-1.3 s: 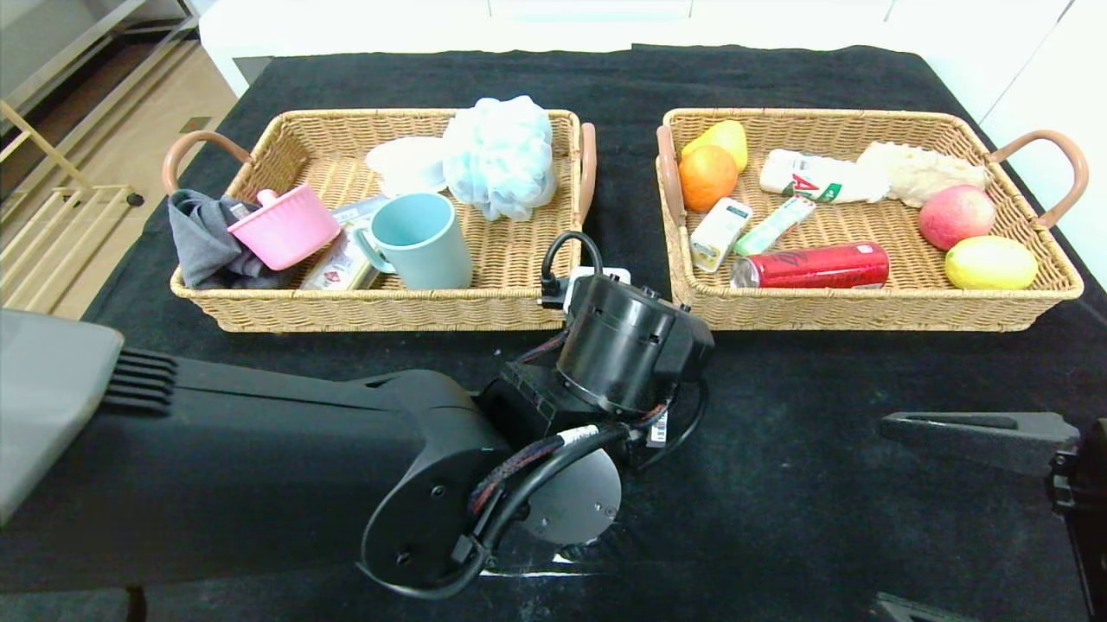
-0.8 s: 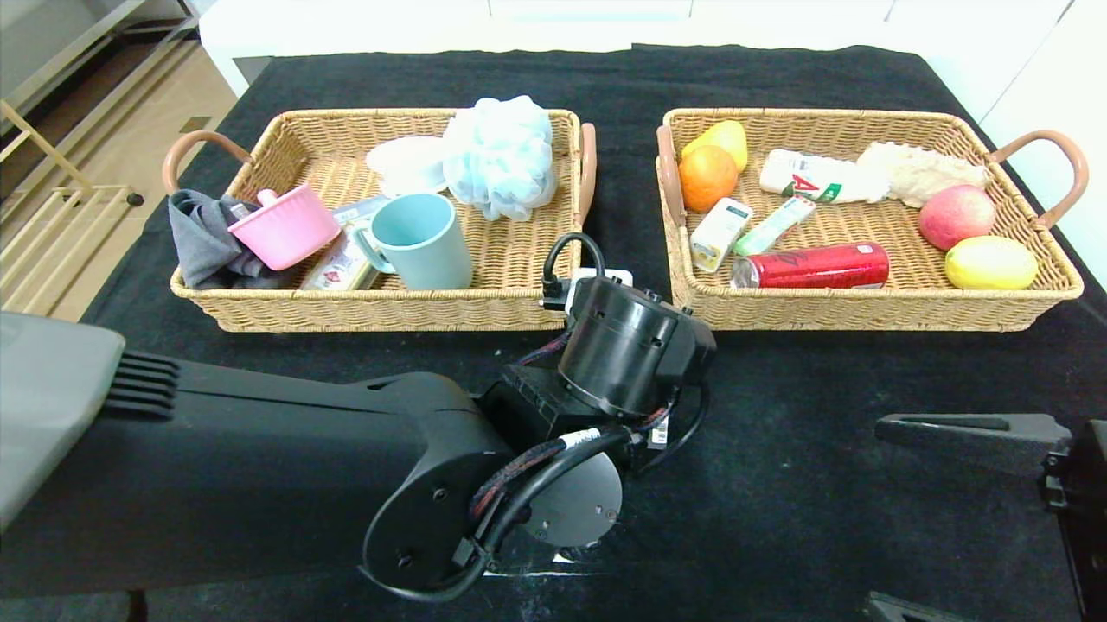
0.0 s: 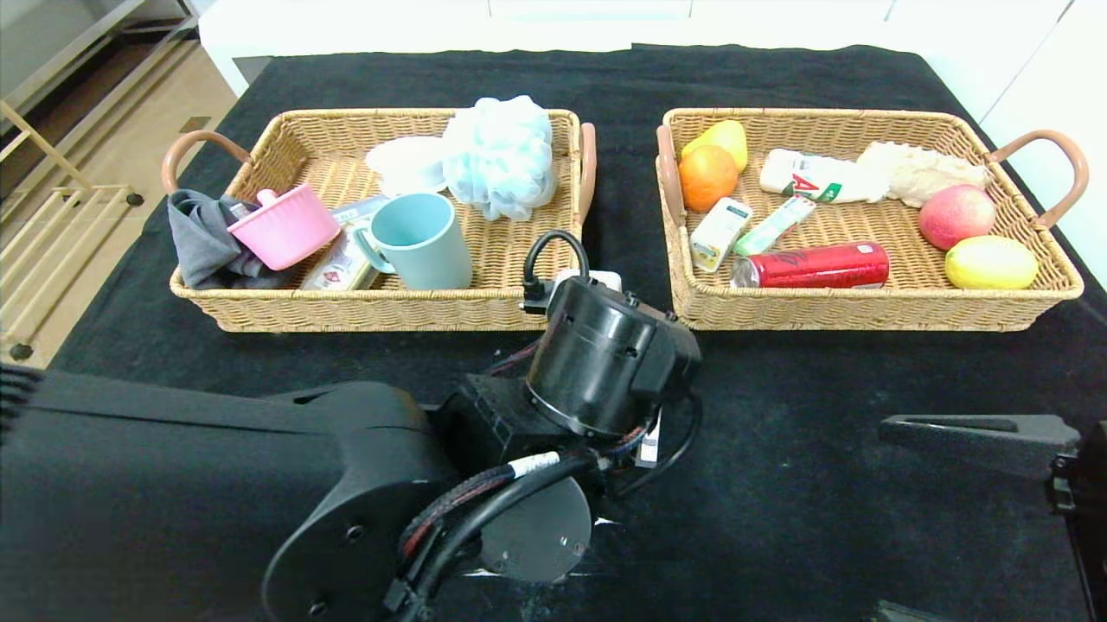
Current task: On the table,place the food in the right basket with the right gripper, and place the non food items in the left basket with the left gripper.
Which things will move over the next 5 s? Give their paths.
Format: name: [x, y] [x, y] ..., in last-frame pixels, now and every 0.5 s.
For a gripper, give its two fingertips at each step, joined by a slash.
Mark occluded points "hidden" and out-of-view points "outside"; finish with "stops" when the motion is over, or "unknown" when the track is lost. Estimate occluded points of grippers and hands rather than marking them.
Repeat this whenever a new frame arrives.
black cosmetic tube: hidden [573, 368] [555, 327] [539, 282] [526, 237] [518, 201] [527, 232] [527, 251] stops
left gripper: [567, 408]/[619, 415] [543, 382]/[598, 389] [524, 341]/[580, 349] [509, 297]/[563, 305] [500, 251]/[552, 256] [493, 213]/[545, 218] [504, 237]/[552, 239] [495, 246]/[563, 246] [482, 235]/[560, 242] [471, 212]/[543, 235] [413, 204]/[487, 228]
right gripper: [879, 425]/[874, 608] [874, 431]/[870, 616] [868, 437]/[865, 620] [866, 440]/[862, 620] [868, 439]/[865, 620] [863, 449]/[860, 620] [870, 443]/[866, 620] [872, 440]/[868, 620] [871, 432]/[863, 607] [869, 420]/[853, 579] [893, 383]/[864, 502]

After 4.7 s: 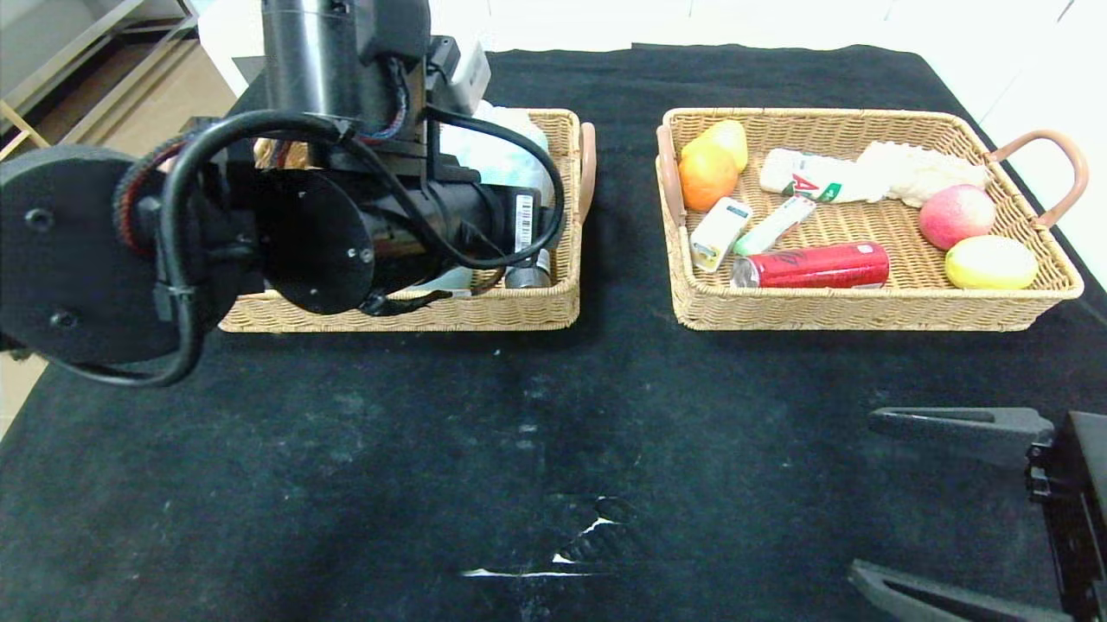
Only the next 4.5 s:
left gripper: [467, 204]/[538, 233] [390, 202]/[461, 221] [170, 241]/[300, 259] outside outside outside outside outside outside outside
right gripper: [868, 416]/[849, 570] [908, 369]/[874, 472] [1037, 407]/[991, 508] outside outside outside outside outside outside outside

